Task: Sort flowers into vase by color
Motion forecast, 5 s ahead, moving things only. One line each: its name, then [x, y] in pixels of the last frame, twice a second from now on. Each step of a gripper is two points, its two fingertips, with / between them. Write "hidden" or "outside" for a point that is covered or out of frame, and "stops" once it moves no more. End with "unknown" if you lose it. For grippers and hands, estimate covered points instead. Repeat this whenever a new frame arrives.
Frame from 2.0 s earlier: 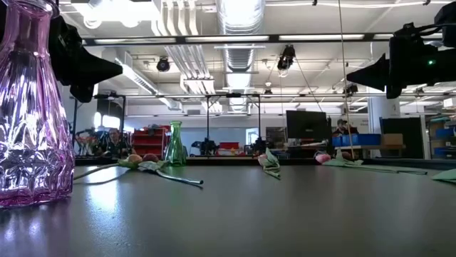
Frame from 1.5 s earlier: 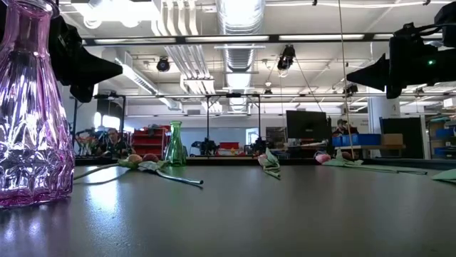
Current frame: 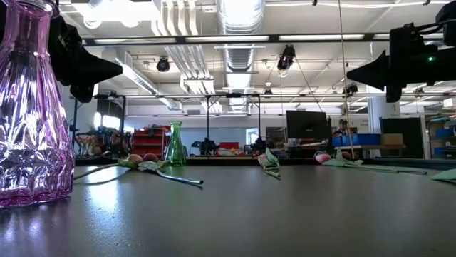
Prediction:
pink tulip with green leaves: [347, 163] [347, 163] [347, 163] [347, 163] [345, 162] [343, 162] [341, 161] [284, 104] [227, 47] [192, 53] [185, 66]
right gripper: [346, 74]/[346, 76] [353, 73]/[355, 76] [344, 94]/[346, 99] [330, 119]/[339, 123] [326, 133]/[333, 135] [321, 147]/[328, 148] [317, 161]/[322, 160] [275, 93]/[278, 95] [232, 26]/[235, 30] [200, 24]/[203, 28] [188, 38]/[191, 42]

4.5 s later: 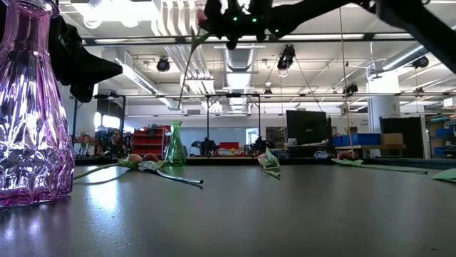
pink tulip with green leaves: [192, 53] [185, 66] [182, 77] [177, 87] [170, 96] [166, 100] stops
left gripper: [122, 71]/[122, 68] [122, 71]/[122, 68] [122, 71]/[122, 68] [122, 71]/[122, 68] [122, 71]/[122, 68] [123, 67]/[123, 64] [121, 53]/[121, 49] [129, 74]/[130, 71] [146, 105]/[149, 103] [163, 136]/[166, 135] [158, 157]/[174, 155]
right gripper: [200, 24]/[203, 28] [188, 38]/[191, 42] [180, 49]/[183, 52] [179, 58]/[184, 62] [179, 69]/[186, 73] [200, 66]/[205, 70] [218, 83]/[221, 86] [256, 79]/[259, 81] [295, 67]/[298, 70] [310, 66]/[313, 69] [312, 65]/[314, 68]

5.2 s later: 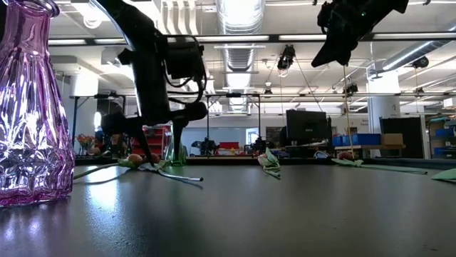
mauve flower with dark stem: [165, 169] [160, 167] [159, 148] [135, 72] hidden hidden hidden hidden [25, 31] [28, 45] [28, 50]
left gripper: [153, 166]/[176, 163] [152, 169]/[164, 167] [161, 144]/[168, 142] outside outside outside outside outside outside outside outside
right gripper: [311, 64]/[314, 67] [311, 64]/[314, 67] [311, 64]/[313, 66] [310, 47]/[313, 50] [309, 19]/[312, 22] [309, 10]/[311, 14] stops

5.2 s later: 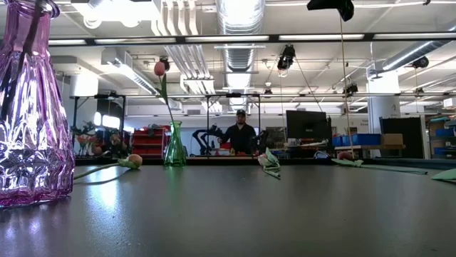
mauve flower with dark stem: [27, 50] [18, 39] [16, 34] [23, 34] stops
purple flower with green leaves: [271, 161] [271, 161] [271, 161] [271, 161] [271, 161] [271, 161] [271, 161] [272, 162] [279, 160] [264, 78] hidden
right gripper: [307, 6]/[309, 10] [302, 1]/[304, 5] [301, 0]/[304, 3] [302, 1]/[304, 4] [288, 49]/[291, 52] [275, 98]/[279, 99] [261, 147]/[267, 146] [269, 153]/[282, 153] [270, 160]/[277, 159] [258, 82]/[262, 84] outside

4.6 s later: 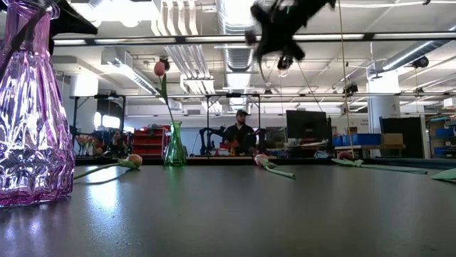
purple flower with green leaves: [257, 51] hidden hidden hidden [33, 25] [33, 25] [33, 25] [33, 25] [33, 25] [25, 43] [16, 61]
left gripper: [97, 34]/[98, 30] [96, 33]/[97, 30] [95, 35]/[96, 31] [94, 39]/[95, 35] [93, 43]/[94, 39] stops

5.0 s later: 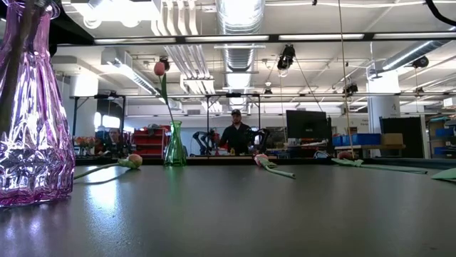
purple flower with green leaves: [16, 61] [21, 57] [26, 54] [23, 54] [18, 54] stops
right gripper: outside outside outside outside outside outside outside outside outside [276, 101]/[281, 103] [249, 145]/[267, 146]

